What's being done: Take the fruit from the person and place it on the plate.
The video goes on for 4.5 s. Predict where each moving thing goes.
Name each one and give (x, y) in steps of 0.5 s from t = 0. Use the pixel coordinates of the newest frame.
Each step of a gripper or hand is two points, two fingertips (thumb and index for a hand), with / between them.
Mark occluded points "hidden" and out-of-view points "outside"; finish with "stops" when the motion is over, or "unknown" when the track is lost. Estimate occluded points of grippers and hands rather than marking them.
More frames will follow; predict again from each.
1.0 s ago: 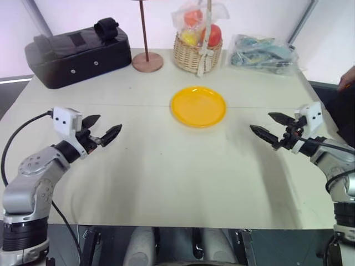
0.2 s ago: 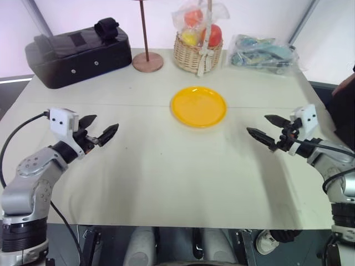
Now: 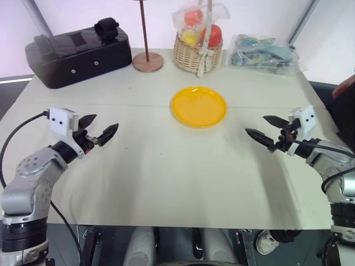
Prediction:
orange toy fruit: hidden (336, 92) (253, 57) (242, 66) (240, 65) (243, 68) (240, 75) (223, 88) (206, 100) (200, 105)
left gripper: (119, 123)/(97, 115) (118, 124)/(97, 115) (119, 124)/(98, 115) (120, 113)/(98, 101) (132, 110)/(118, 89) (137, 116)/(124, 96) (137, 119)/(122, 100) (136, 119)/(119, 102) (136, 119)/(116, 103) (135, 119)/(115, 104)
right gripper: (245, 129)/(263, 116) (243, 130)/(261, 117) (241, 130)/(258, 118) (239, 129)/(256, 116) (244, 119)/(263, 108) (237, 79)/(258, 73) (222, 77)/(244, 72) (208, 88)/(229, 84) (194, 99)/(214, 96) (189, 99)/(209, 97)
person's hand: (339, 93)/(333, 98) (342, 87)/(327, 96) (256, 47)/(231, 57) (246, 57)/(222, 67) (244, 55)/(220, 66) (247, 58)/(220, 70) (262, 67)/(236, 78) (289, 81)/(271, 87) (316, 96)/(306, 96) (327, 103)/(321, 100)

